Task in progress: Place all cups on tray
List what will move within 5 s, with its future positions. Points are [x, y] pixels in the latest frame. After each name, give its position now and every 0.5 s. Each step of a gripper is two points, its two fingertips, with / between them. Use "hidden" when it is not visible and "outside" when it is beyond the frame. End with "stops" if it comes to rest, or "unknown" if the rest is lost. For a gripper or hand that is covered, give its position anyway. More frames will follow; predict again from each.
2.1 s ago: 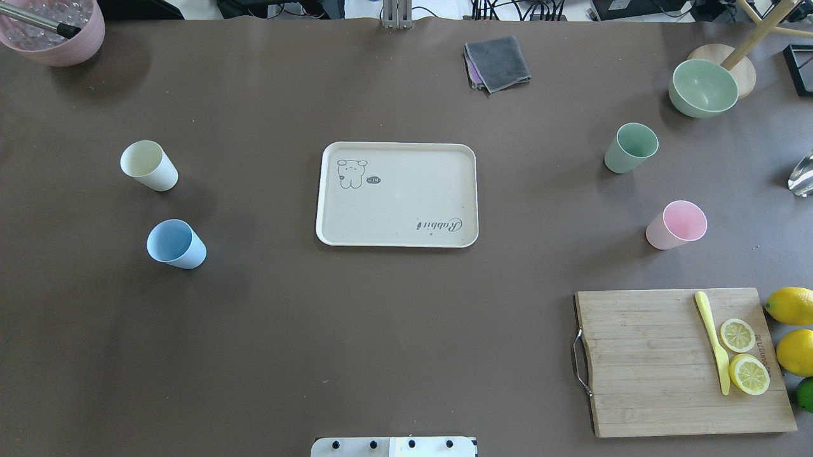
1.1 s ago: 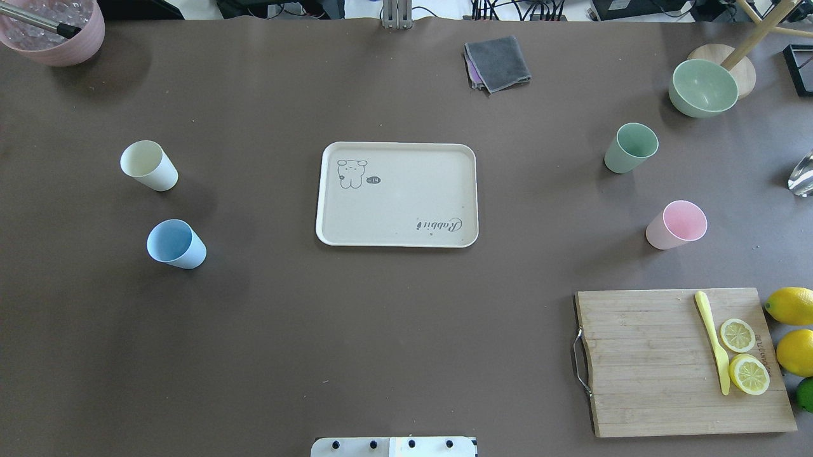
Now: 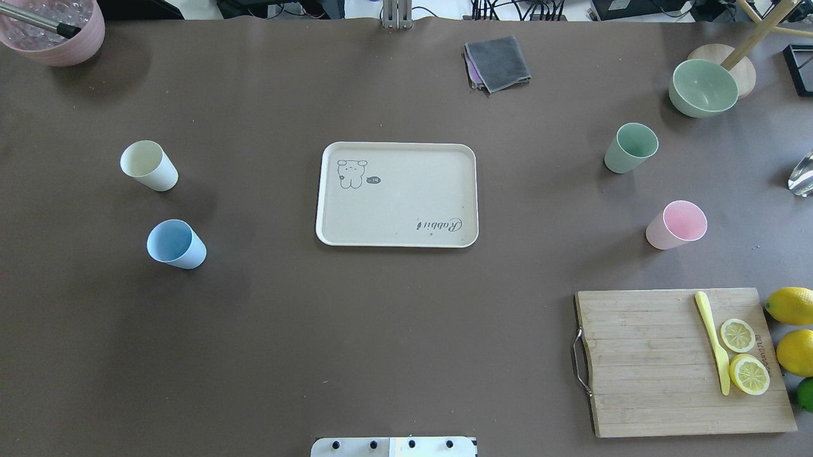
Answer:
cream cup: [150, 165] [150, 165] [150, 165] [150, 165] [150, 165] [170, 154] [205, 135] [274, 145] [327, 153] [339, 151] [339, 153]
robot's left gripper: outside outside [30, 109]/[67, 113] [95, 136]/[132, 141] [115, 153]/[145, 158] [145, 159]/[151, 160] [187, 134]/[188, 134] [284, 150]/[285, 150] [319, 153]/[320, 153] [319, 153]/[330, 153] [299, 134]/[340, 135]
robot's right gripper: outside [789, 136]/outside [721, 134]/[769, 138] [709, 139]/[757, 143] [708, 140]/[756, 144] [708, 142]/[756, 146] [708, 142]/[756, 146] [703, 146]/[752, 149] [701, 148]/[750, 151] [703, 153]/[751, 156] [697, 181]/[745, 181]

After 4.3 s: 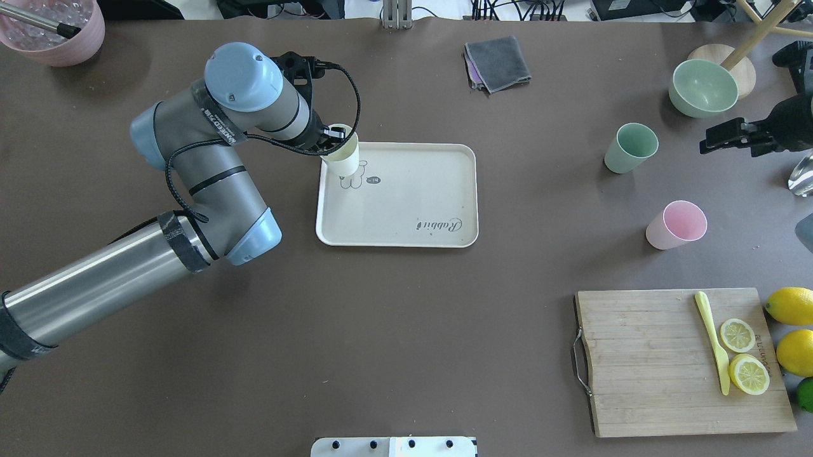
pink cup: [677, 225] [677, 225] [677, 225] [666, 222] [619, 208] [572, 195] [526, 187] [481, 204] [446, 217] stops
robot's left gripper: [322, 150]/[324, 150] [312, 150]/[342, 151] [264, 113]/[311, 113] [244, 109]/[291, 110] [243, 110]/[289, 111] [239, 112]/[285, 113] [203, 105]/[249, 111] [188, 104]/[233, 112] [187, 104]/[232, 112] [171, 121]/[216, 129] [116, 178]/[162, 187]
robot's right gripper: [703, 150]/[751, 153] [699, 167]/[747, 169] [694, 202]/[741, 200] [682, 223]/[725, 219] [688, 225]/[693, 224] [631, 196]/[634, 195] [532, 188]/[534, 188] [471, 204]/[473, 204] [450, 210]/[466, 212] [456, 159]/[505, 166] [551, 108]/[602, 107]

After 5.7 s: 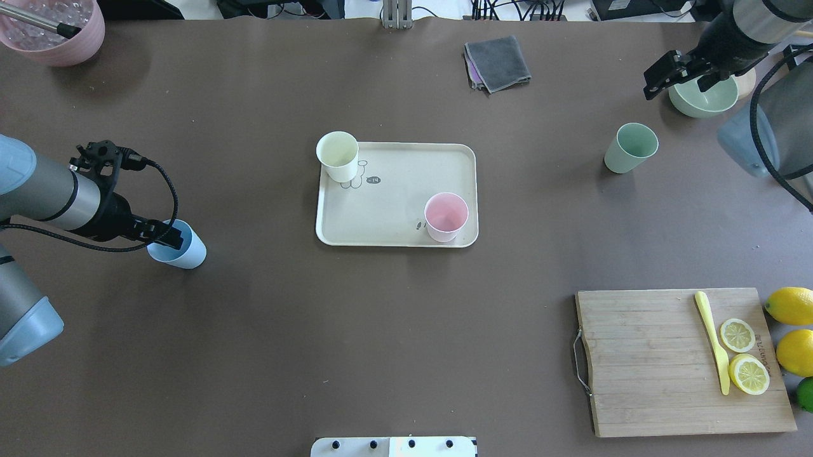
blue cup: [177, 244] [208, 232] [240, 221] [296, 209] [331, 210] [342, 214] stops
green cup: [631, 147] [631, 147] [631, 147] [631, 147] [631, 147] [631, 147] [631, 147] [631, 147] [631, 147] [616, 142] [570, 141]
robot's left gripper: [136, 233]/[178, 242] [161, 242]/[170, 245] [210, 227]/[211, 227] [285, 206]/[287, 206] [319, 209]/[320, 209] [322, 210]/[329, 211] [275, 163]/[318, 167] [188, 113]/[237, 124] [178, 110]/[227, 122] [178, 111]/[227, 123] [168, 108]/[217, 120]
robot's right gripper: [647, 97]/[698, 89] [653, 99]/[704, 92] [694, 109]/[745, 101] [710, 116]/[761, 108] [710, 118]/[761, 109] [708, 118]/[759, 110] [691, 121]/[741, 113] [653, 138]/[696, 133] [634, 153]/[669, 148] [631, 155]/[634, 155] [573, 138]/[575, 138]

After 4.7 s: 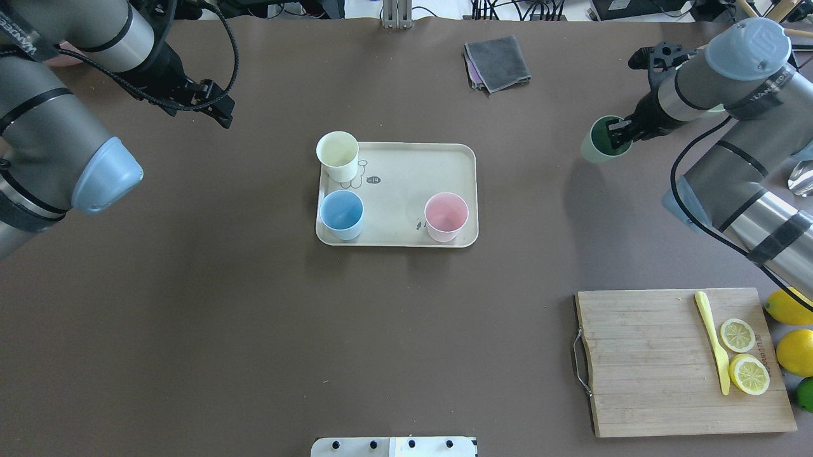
green cup: [606, 138] [543, 143] [480, 149] [447, 157] [445, 164] stops
robot's left gripper: [178, 111]/[227, 123] [133, 95]/[182, 110] [34, 73]/[82, 96] [22, 74]/[70, 98] [8, 74]/[56, 95] outside outside outside outside outside outside
robot's right gripper: [617, 147]/[619, 147] [535, 138]/[536, 138] [468, 158]/[470, 158] [452, 164]/[467, 166] [452, 129]/[497, 136] [584, 85]/[635, 83] [761, 104]/[812, 95] outside outside outside outside

